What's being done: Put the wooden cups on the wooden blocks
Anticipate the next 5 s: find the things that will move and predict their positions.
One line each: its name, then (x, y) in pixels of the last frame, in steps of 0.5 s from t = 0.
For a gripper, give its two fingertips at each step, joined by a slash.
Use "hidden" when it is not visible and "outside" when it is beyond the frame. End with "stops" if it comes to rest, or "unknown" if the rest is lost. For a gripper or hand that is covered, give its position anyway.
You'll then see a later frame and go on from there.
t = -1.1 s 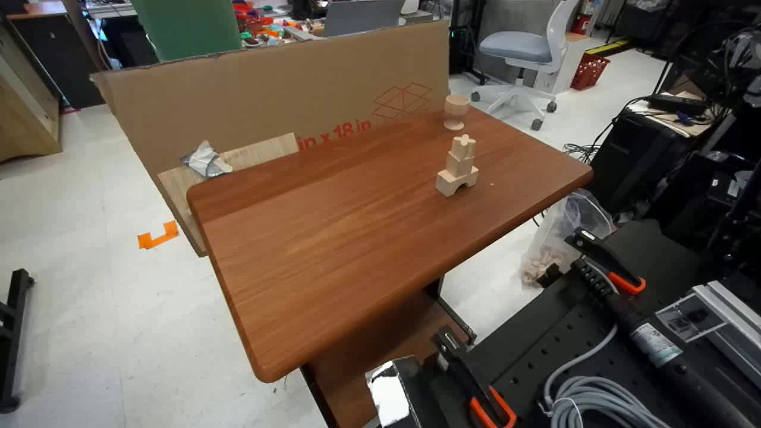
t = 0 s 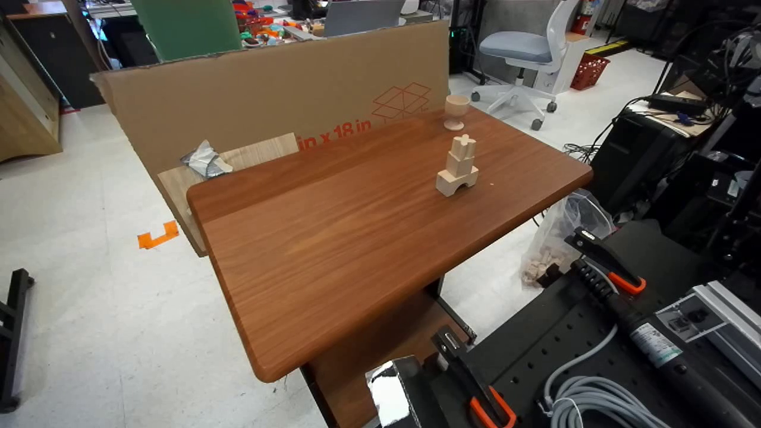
wooden cup: (455, 112) (455, 112) (455, 112) (455, 112) (455, 112) (455, 112) (455, 112) (455, 112) (455, 112) (451, 110) (448, 80)
gripper: (736, 5)/(703, 4) (707, 3)/(669, 5) (620, 2)/(578, 8) (549, 20)/(518, 29) (530, 40)/(502, 52) (527, 56)/(500, 68) (510, 75)/(483, 86) (492, 91)/(466, 103) (480, 102)/(454, 114) (462, 113)/(448, 120) (457, 87)/(441, 93)

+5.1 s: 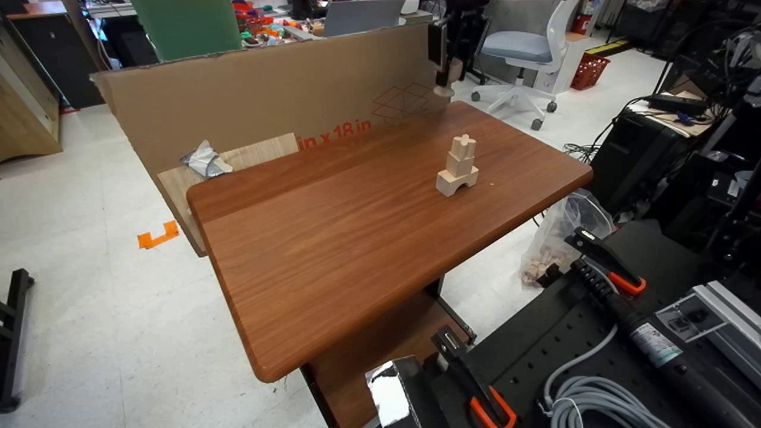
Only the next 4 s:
wooden cup: (447, 76) (458, 78) (468, 79) (475, 95) (478, 108) (478, 110) (475, 113) (472, 115) (472, 118)
gripper: (458, 81)/(443, 87) (473, 46)/(456, 50) (482, 81)/(467, 88) (485, 100)/(472, 110) (487, 110)/(476, 123) (488, 113)/(478, 127) (480, 110)/(470, 124) (481, 116)/(471, 131) (484, 106)/(468, 128)

